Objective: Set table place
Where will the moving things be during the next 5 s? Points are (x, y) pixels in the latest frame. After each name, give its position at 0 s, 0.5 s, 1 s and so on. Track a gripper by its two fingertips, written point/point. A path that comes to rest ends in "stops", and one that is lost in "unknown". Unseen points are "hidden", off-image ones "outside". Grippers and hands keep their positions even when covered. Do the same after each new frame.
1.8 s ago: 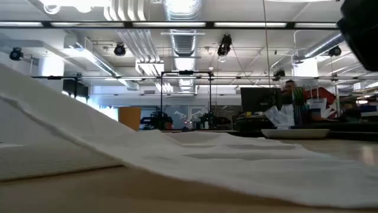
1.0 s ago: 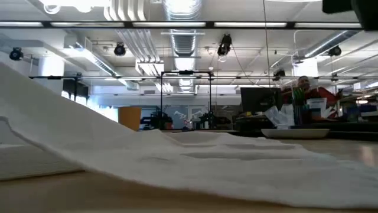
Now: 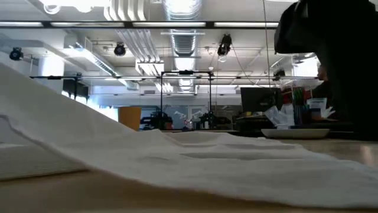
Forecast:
white cloth napkin: (176, 150) (174, 149) (172, 147) (175, 134) (184, 94) (188, 74) (189, 71) (189, 71) (189, 71) (188, 81) (187, 90)
right gripper: (375, 145)/(377, 157) (363, 161)/(370, 171) (350, 177)/(362, 185) (363, 155)/(371, 160) outside outside outside outside outside outside outside

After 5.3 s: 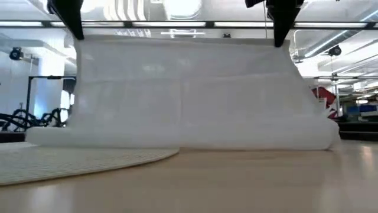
white cloth napkin: (187, 96) (187, 97) (205, 106) (233, 119) (237, 116) (238, 106) (239, 97) (255, 96) (254, 102) (240, 106) (242, 106)
left gripper: (79, 40)/(83, 38) (86, 40)/(89, 39) (89, 41)/(92, 40) (86, 41)/(89, 40) (87, 42)/(90, 41) (88, 44)/(90, 43) (88, 45)/(91, 45) (79, 46)/(93, 45) (70, 63)/(92, 64) (76, 104)/(91, 101) (94, 132)/(105, 122)
right gripper: (277, 47)/(279, 46) (271, 52)/(274, 51) (268, 56)/(271, 55) (267, 59)/(270, 58) (266, 59)/(269, 58) outside outside outside (295, 26)/(300, 26) (271, 34)/(274, 34) (272, 31)/(275, 31)

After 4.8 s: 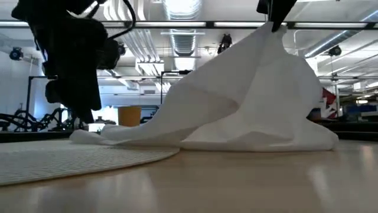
white cloth napkin: (239, 105) (245, 106) (245, 106) (246, 108) (244, 108) (231, 107) (222, 107) (227, 107) (228, 108) (230, 109) (231, 110)
round woven placemat: (67, 161) (78, 162) (78, 162) (82, 162) (84, 158) (68, 151) (56, 147) (58, 146) (53, 151) (56, 154) (58, 156)
left gripper: (89, 122)/(98, 109) (102, 146)/(115, 141) (110, 135)/(122, 135) (124, 144)/(133, 144) (131, 138)/(135, 137) (112, 131)/(116, 129) (98, 134)/(102, 133) (100, 132)/(104, 131) (97, 134)/(101, 132) (103, 114)/(108, 109) (105, 106)/(112, 98)
right gripper: (272, 31)/(275, 31) (272, 30)/(275, 30) (271, 31)/(274, 30) (268, 33)/(271, 33) (264, 36)/(266, 35) (260, 38)/(263, 37) (266, 40)/(270, 40) (278, 40)/(282, 40) stops

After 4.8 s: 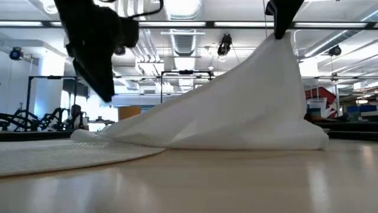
white cloth napkin: (232, 110) (231, 110) (231, 110) (230, 110) (230, 110) (230, 110) (230, 110) (233, 111) (233, 112) (220, 107) (205, 98)
round woven placemat: (58, 156) (58, 156) (58, 156) (58, 156) (58, 156) (58, 156) (58, 156) (65, 157) (70, 158) stops
left gripper: (108, 102)/(113, 95) (101, 112)/(111, 104) (95, 123)/(109, 112) (89, 134)/(107, 121) (95, 135)/(113, 120) (101, 136)/(120, 118) (99, 138)/(118, 121) (115, 137)/(130, 122) (130, 119)/(139, 109) (134, 70)/(137, 67) (128, 26)/(129, 23)
right gripper: (276, 39)/(281, 38) (275, 39)/(279, 38) (274, 39)/(278, 38) (273, 38)/(276, 38) (272, 38)/(276, 37) (271, 37)/(275, 37) (269, 38)/(273, 37) (269, 38)/(272, 38) (269, 38)/(272, 38) (268, 37)/(271, 37) (264, 30)/(268, 30)

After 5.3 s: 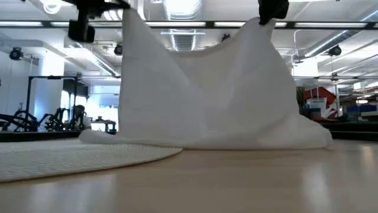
white cloth napkin: (203, 93) (190, 79) (187, 74) (184, 69) (181, 65) (178, 63) (182, 64) (186, 65) (188, 71) (195, 80) (206, 89)
left gripper: (128, 8)/(129, 6) outside outside outside outside outside outside outside (103, 15)/(106, 14) (98, 22)/(101, 20) (90, 32)/(93, 30)
right gripper: (260, 24)/(265, 24) (263, 14)/(268, 14) outside outside outside outside outside outside (266, 2)/(270, 3) (273, 5)/(277, 6) (285, 9)/(289, 10)

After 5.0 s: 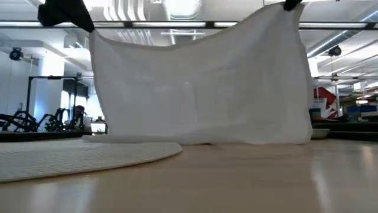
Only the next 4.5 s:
white cloth napkin: (206, 89) (206, 91) (202, 90) (198, 92) (207, 101) (216, 108) (206, 131) (192, 163) stops
left gripper: (90, 32)/(93, 30) (76, 23)/(79, 20) (57, 20)/(61, 16) (33, 11)/(36, 7) outside outside outside outside (66, 79)/(77, 73) (91, 100)/(103, 93)
right gripper: (285, 9)/(289, 10) outside outside outside outside outside outside outside (307, 82)/(312, 82) (287, 103)/(297, 102)

